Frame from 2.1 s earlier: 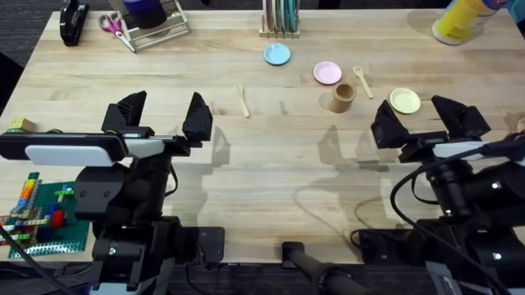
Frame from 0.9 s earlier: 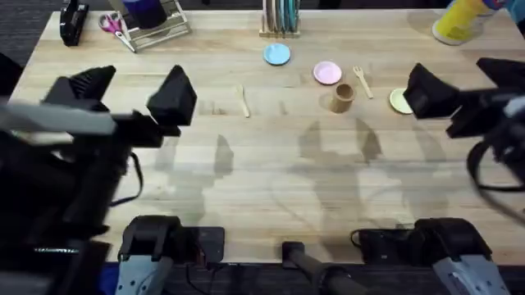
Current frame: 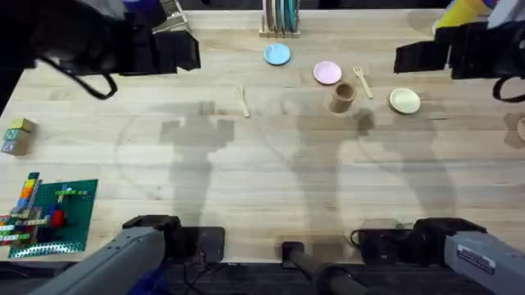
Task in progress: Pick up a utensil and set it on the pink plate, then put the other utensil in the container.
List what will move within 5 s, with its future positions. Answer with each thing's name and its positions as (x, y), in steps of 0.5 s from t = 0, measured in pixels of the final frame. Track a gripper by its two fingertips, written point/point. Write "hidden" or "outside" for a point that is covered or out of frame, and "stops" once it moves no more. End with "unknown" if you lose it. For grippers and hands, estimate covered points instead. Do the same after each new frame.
wooden spoon: (242, 100) (242, 100) (242, 100) (241, 100) (240, 100) (257, 64) (274, 29) (302, 28) (327, 50) (320, 67) (319, 71)
robot's left gripper: (133, 68)/(185, 64) (166, 78)/(209, 73) (209, 93)/(246, 84) (219, 104)/(251, 95) (238, 99)/(241, 98) (240, 100)/(240, 100) (261, 40)/(261, 40) outside (334, 44)/(334, 44) (326, 67)/(326, 67) (327, 66)/(327, 66)

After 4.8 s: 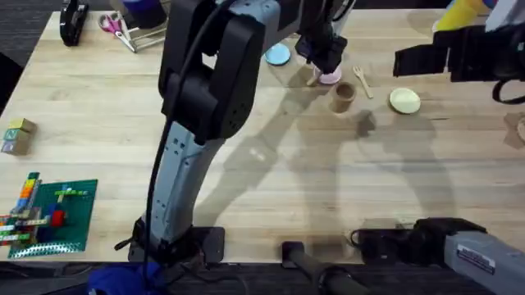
robot's left gripper: (326, 68)/(326, 68) (324, 65)/(330, 67) (312, 60)/(341, 72) (316, 30)/(350, 41) outside/(342, 4) (261, 25)/(302, 46) (260, 61)/(286, 101) stops
robot's right gripper: (400, 67)/(450, 65) (400, 67)/(450, 65) (400, 67)/(450, 65) (400, 67)/(450, 65) (400, 67)/(450, 65) (400, 67)/(450, 65) (400, 67)/(450, 65) (405, 68)/(456, 65) (395, 59)/(442, 53) (370, 68)/(408, 64) (355, 76)/(388, 72)

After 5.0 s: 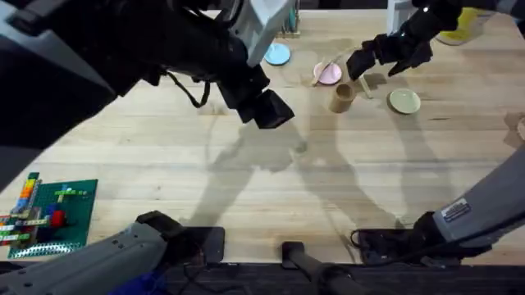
wooden fork: (363, 82) (363, 82) (363, 82) (365, 81) (367, 81) (371, 68) (378, 47) (385, 26) (388, 11) (392, 7) (387, 17)
robot's right gripper: (355, 76)/(388, 72) (349, 83)/(380, 79) (360, 82)/(375, 80) (367, 80)/(368, 80) (367, 81)/(367, 80) (373, 67)/(373, 67) (383, 23)/(383, 23) outside outside (391, 7)/(391, 7) (394, 12)/(394, 12)

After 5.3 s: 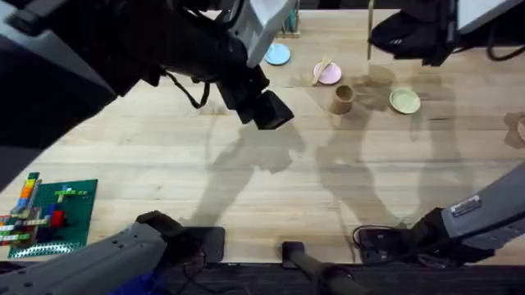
wooden fork: (371, 29) (355, 61) (345, 78) (344, 80) (344, 76) (344, 72) (339, 80) (337, 88) stops
wooden cup: (342, 100) (342, 100) (342, 100) (342, 101) (342, 101) (343, 101) (342, 101) (342, 101) (339, 98) (336, 94) (333, 89)
robot's right gripper: (373, 35)/(373, 35) (357, 66)/(357, 66) (348, 83)/(348, 83) (348, 84)/(348, 83) (351, 72)/(351, 71) (350, 72)/(350, 72) (341, 84)/(341, 84) (341, 91)/(341, 91) (344, 108)/(338, 77) (350, 102)/(342, 73) (372, 55)/(366, 23)

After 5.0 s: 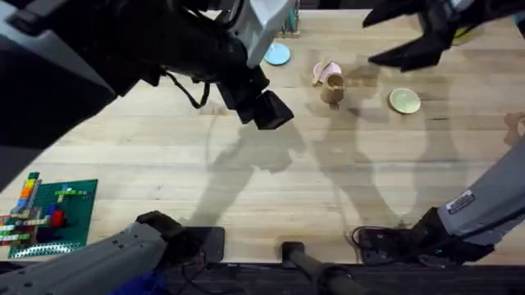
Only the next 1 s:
robot's right gripper: (372, 55)/(366, 23) (375, 12)/outside outside

